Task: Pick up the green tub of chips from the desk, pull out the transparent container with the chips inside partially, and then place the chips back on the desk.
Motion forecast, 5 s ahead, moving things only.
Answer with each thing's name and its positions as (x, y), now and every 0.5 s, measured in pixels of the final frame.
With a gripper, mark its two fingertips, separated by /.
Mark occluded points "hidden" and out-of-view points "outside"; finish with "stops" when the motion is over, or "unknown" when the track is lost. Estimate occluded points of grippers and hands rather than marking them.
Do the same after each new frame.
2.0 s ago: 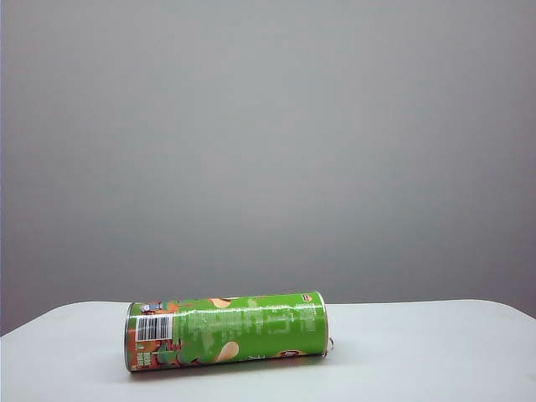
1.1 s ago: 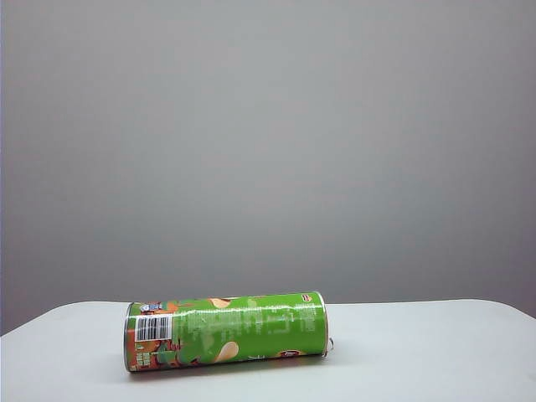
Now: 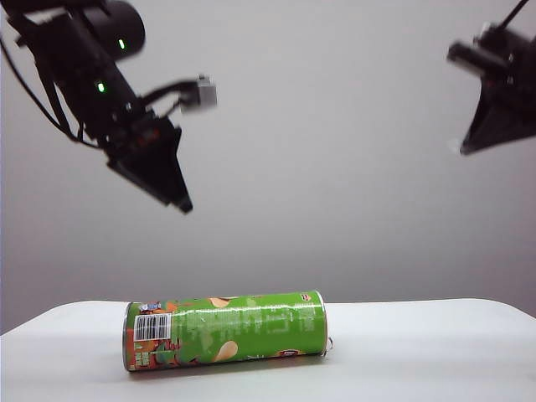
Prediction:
green tub of chips: (226, 332) (226, 332) (226, 333) (227, 333) (224, 264) (249, 161) (249, 163) (263, 158) (264, 160) (267, 163) (257, 170)
transparent container with chips: hidden hidden hidden hidden hidden hidden hidden hidden hidden (277, 162) (267, 167)
robot's left gripper: (166, 201)/(185, 209) (186, 261)/(192, 294) (207, 320)/(214, 347) (209, 338)/(216, 364) (212, 278)/(210, 292) (239, 186)/(236, 192) (241, 191)/(237, 194) (253, 188)/(249, 191) (257, 189)/(254, 191) (254, 190)/(252, 192) (251, 193)/(249, 193)
robot's right gripper: (462, 151)/(462, 151) (438, 194)/(439, 195) (431, 197)/(431, 197) (431, 198)/(431, 198) (421, 179)/(424, 182) (406, 119)/(410, 135) (367, 104)/(371, 126) (349, 97)/(352, 118) (344, 113)/(344, 115) (363, 119)/(364, 121) (384, 128)/(385, 129)

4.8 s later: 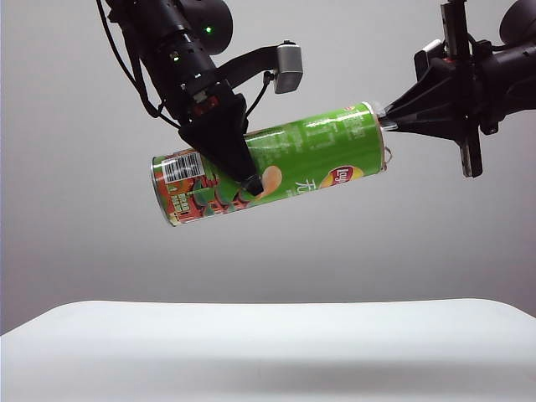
green tub of chips: (269, 164) (236, 179) (256, 168) (263, 165) (259, 168) (270, 166) (271, 168) (265, 172) (261, 176) (243, 197) (229, 246)
transparent container with chips: (279, 162) (247, 177) (266, 166) (273, 163) (269, 166) (280, 164) (294, 166) (308, 170) (311, 177) (294, 200) (274, 250)
robot's left gripper: (251, 193)/(249, 194) (228, 206)/(222, 203) (240, 199)/(236, 200) (257, 188)/(255, 189) (251, 194)/(249, 193) (249, 196)/(247, 191) (249, 194)/(249, 191) (251, 193)/(252, 190) (250, 193)/(251, 190) (225, 204)/(224, 207) (216, 258)/(217, 261)
robot's right gripper: (381, 125)/(381, 127) (404, 144)/(404, 144) (393, 111)/(401, 146) (376, 104)/(382, 140) (368, 129)/(368, 130) (374, 134)/(374, 135) (398, 139)/(398, 141) (410, 148)/(411, 150) (412, 152)/(419, 167) (429, 97)/(446, 128) (440, 127)/(460, 151)

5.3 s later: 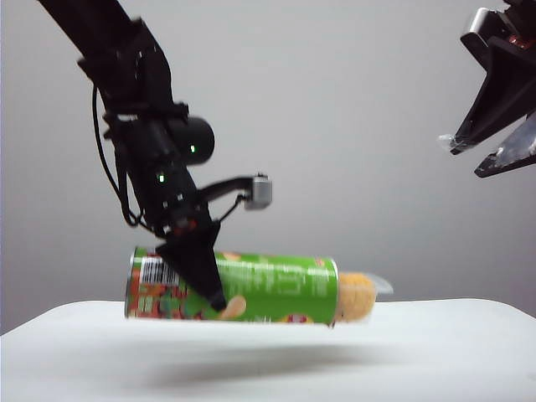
green tub of chips: (232, 286) (245, 329) (252, 345) stops
transparent container with chips: (276, 291) (294, 330) (305, 341) stops
robot's left gripper: (219, 300)/(221, 306) (242, 334)/(239, 341) (244, 337)/(239, 350) (216, 308)/(219, 322) (174, 160)/(194, 172) outside outside outside/(8, 34) outside/(13, 65) outside outside
robot's right gripper: (458, 146)/(481, 169) (459, 152)/(482, 172) (451, 149)/(474, 170) (452, 151)/(477, 172) (504, 158)/(517, 165) outside outside outside outside outside outside

